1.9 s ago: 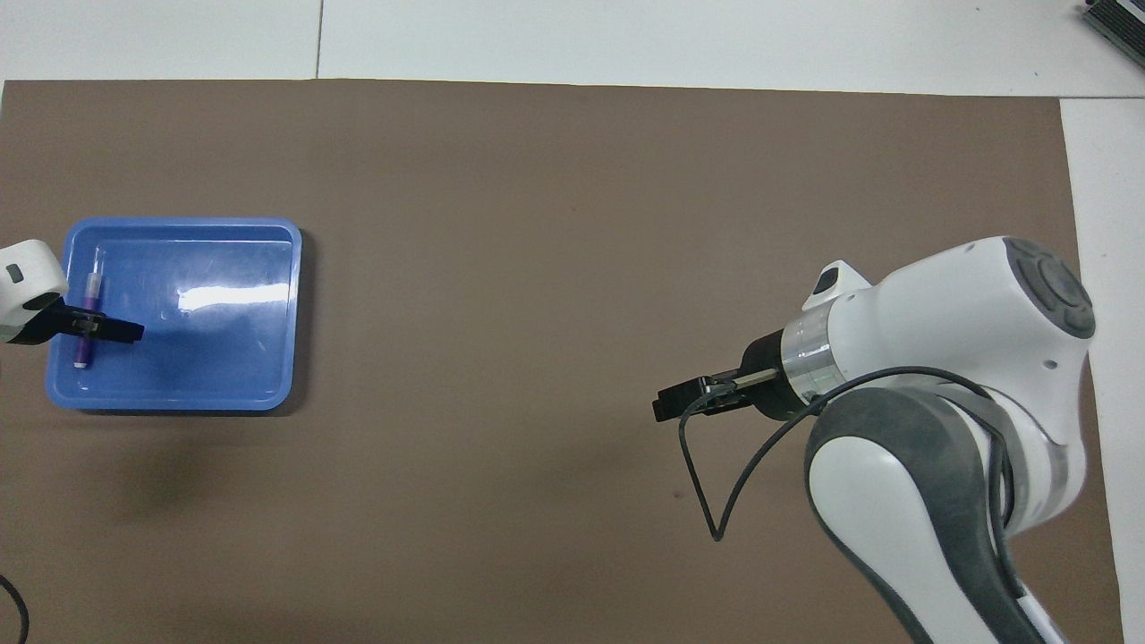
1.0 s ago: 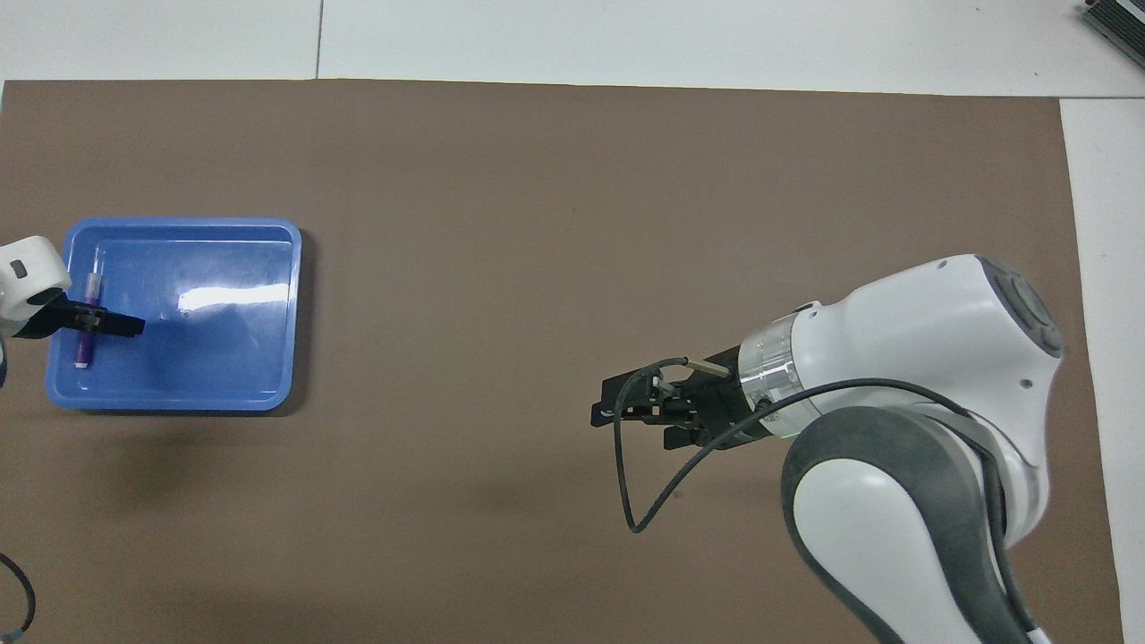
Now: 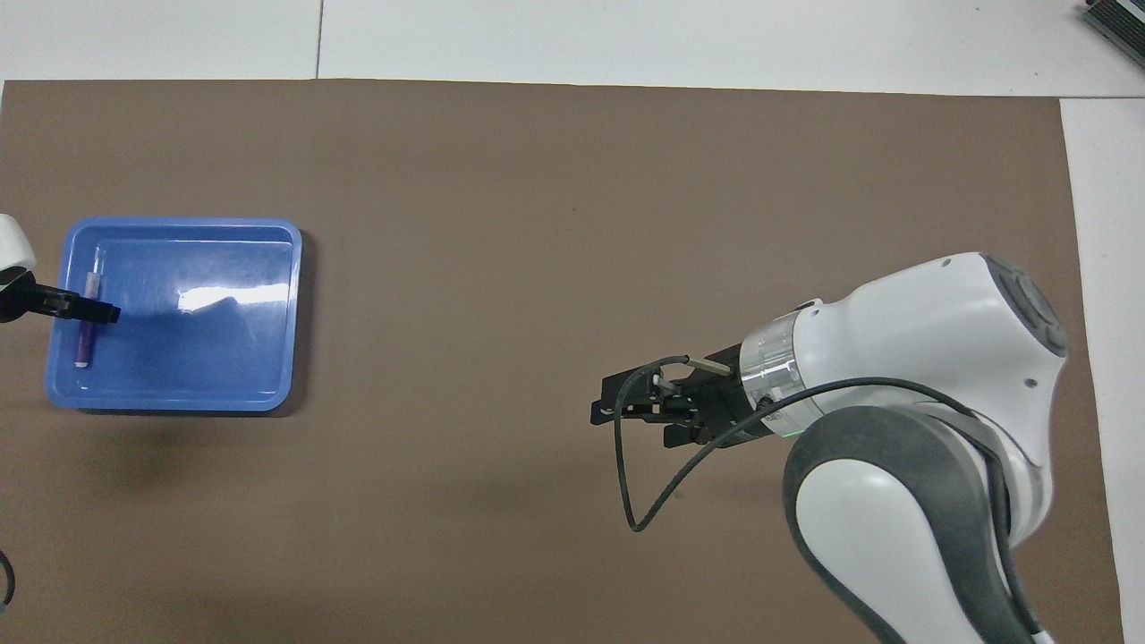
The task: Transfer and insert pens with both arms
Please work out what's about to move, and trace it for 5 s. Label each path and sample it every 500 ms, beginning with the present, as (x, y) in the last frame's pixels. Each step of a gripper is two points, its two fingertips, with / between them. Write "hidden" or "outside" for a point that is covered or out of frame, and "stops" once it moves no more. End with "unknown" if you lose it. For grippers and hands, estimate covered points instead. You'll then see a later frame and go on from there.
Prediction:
robot's left gripper: (110, 313)/(51, 300) (112, 311)/(53, 298) (110, 304)/(51, 291) (118, 302)/(59, 290) (120, 302)/(61, 290) (139, 298)/(80, 291) (136, 300)/(77, 293) (153, 302)/(94, 295) (157, 301)/(98, 296) (157, 310)/(100, 308) (147, 322)/(90, 322)

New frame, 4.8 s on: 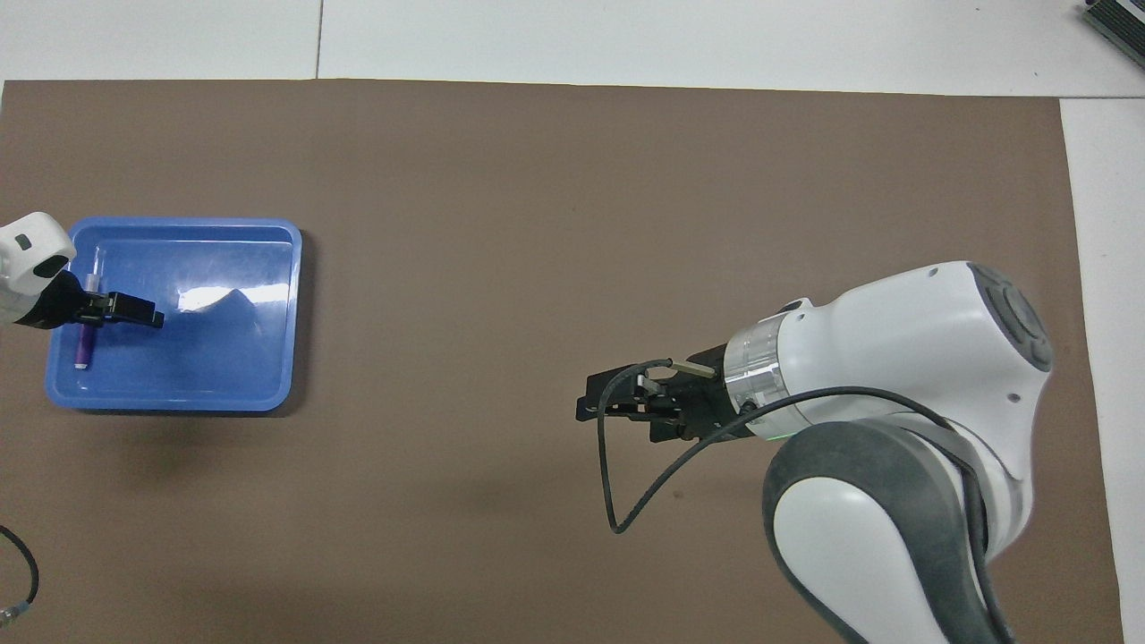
purple pen with white ends: (88, 320) (88, 320) (88, 320) (88, 320) (88, 320) (92, 320) (112, 314) (116, 312) (122, 310) (130, 308) (134, 302)
robot's left gripper: (156, 318)/(99, 318) (117, 325)/(57, 325) (113, 326)/(53, 327) (120, 326)/(60, 327) (129, 326)/(69, 326) (151, 321)/(91, 322) (154, 313)/(94, 316) (136, 304)/(105, 305) (126, 300)/(114, 301) (138, 297)/(127, 298) (134, 292)/(122, 297)
robot's right gripper: (648, 433)/(581, 413) (648, 432)/(581, 412) (648, 432)/(581, 412) (648, 432)/(581, 412) (647, 428)/(580, 408) (637, 430)/(569, 412) (637, 430)/(569, 412) (637, 430)/(569, 412) (637, 430)/(569, 412) (629, 438)/(559, 422) (627, 440)/(557, 425)

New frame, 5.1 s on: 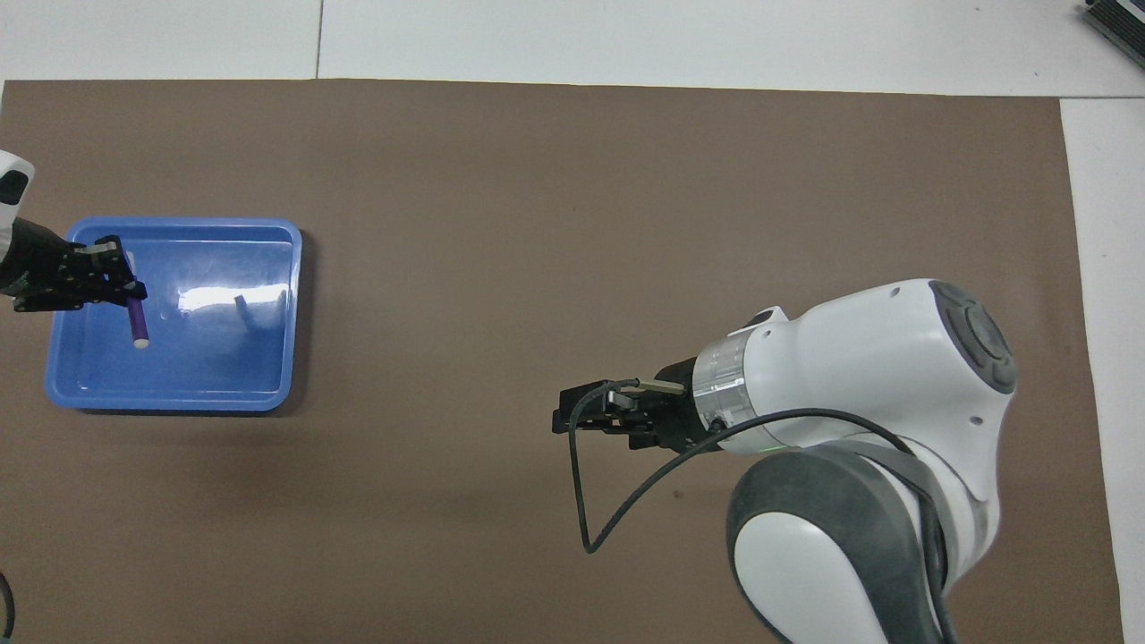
purple pen with white ends: (134, 301) (172, 284) (249, 329) (329, 359) (354, 385) (363, 398) (362, 400) (361, 401) (360, 401) (364, 401) (481, 409)
robot's left gripper: (137, 291)/(126, 296) (173, 275)/(166, 287) (246, 317)/(244, 332) (322, 352)/(321, 368) (371, 384)/(369, 400) (370, 387)/(368, 403) (366, 391)/(365, 407) (367, 391)/(366, 407) (365, 393)/(364, 408) (365, 386)/(362, 420) (354, 362)/(340, 455)
robot's right gripper: (627, 440)/(557, 425) (620, 444)/(552, 414) (540, 445)/(482, 388) (436, 464)/(369, 414) (434, 432)/(366, 392) (431, 411)/(370, 379) (411, 403)/(378, 386) (406, 398)/(384, 387) (401, 396)/(388, 388) (403, 392)/(390, 385) (489, 390)/(475, 387)

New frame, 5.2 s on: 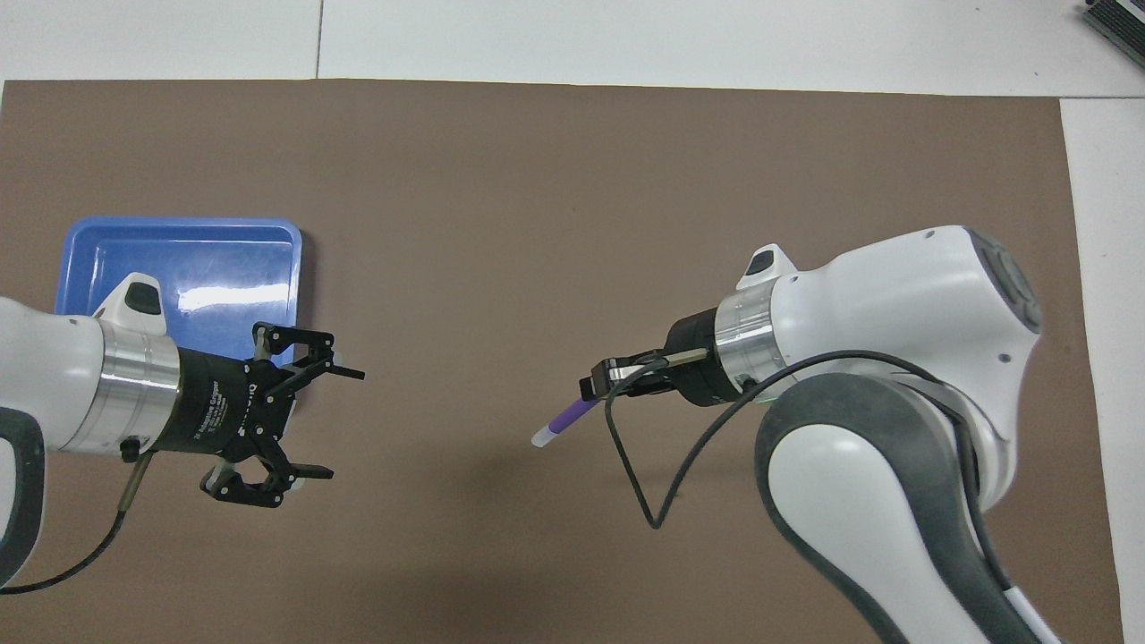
purple pen with white ends: (571, 415) (766, 433) hidden hidden hidden (894, 365) stops
robot's left gripper: (357, 375)/(330, 466) (302, 421)/(236, 481) (168, 428)/(87, 453) (96, 380)/(4, 403) (97, 369)/(9, 390) (71, 329)/outside (87, 305)/outside (97, 296)/outside stops
robot's right gripper: (588, 389)/(575, 390) (813, 402)/(804, 414) (913, 312)/(911, 329) (923, 336)/(921, 351) (914, 351)/(913, 365) (921, 336)/(915, 380) (927, 295)/(908, 370) (926, 265)/(868, 330) (935, 263)/(853, 299) (941, 244)/(860, 269) (944, 285)/(859, 294)

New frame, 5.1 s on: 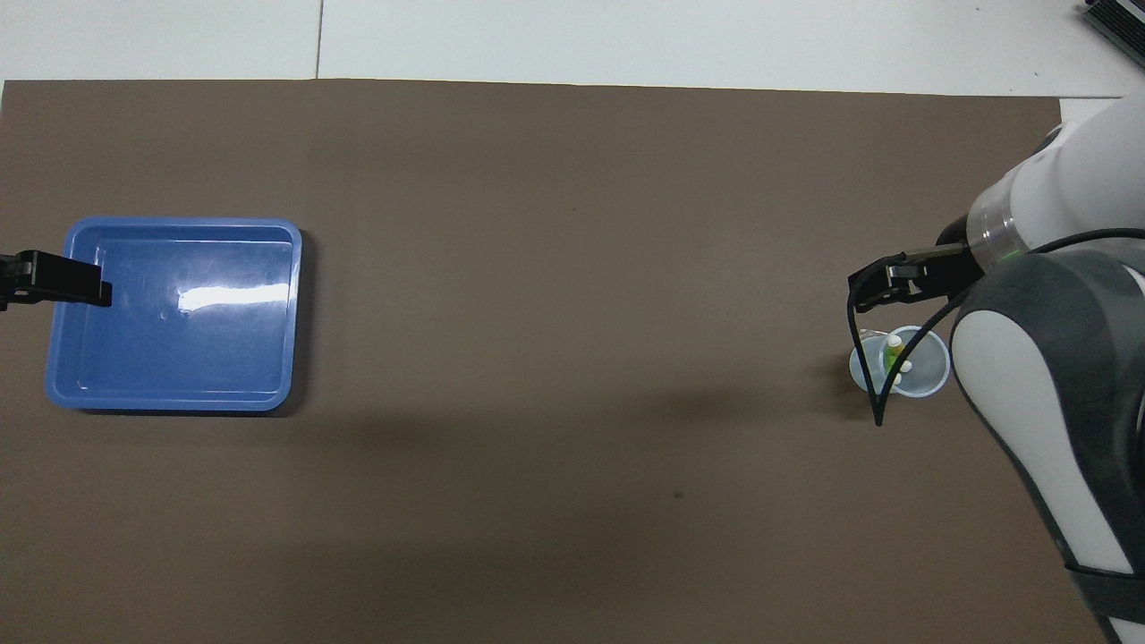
robot's right gripper: (947, 297)/(860, 303) (964, 314)/(875, 317) (972, 328)/(880, 331) (1000, 347)/(911, 343) (979, 349)/(889, 349) (962, 309)/(875, 309) (984, 294)/(897, 290) (986, 293)/(900, 288) (988, 292)/(901, 287) (1011, 303)/(923, 296) (1050, 291)/(957, 282)

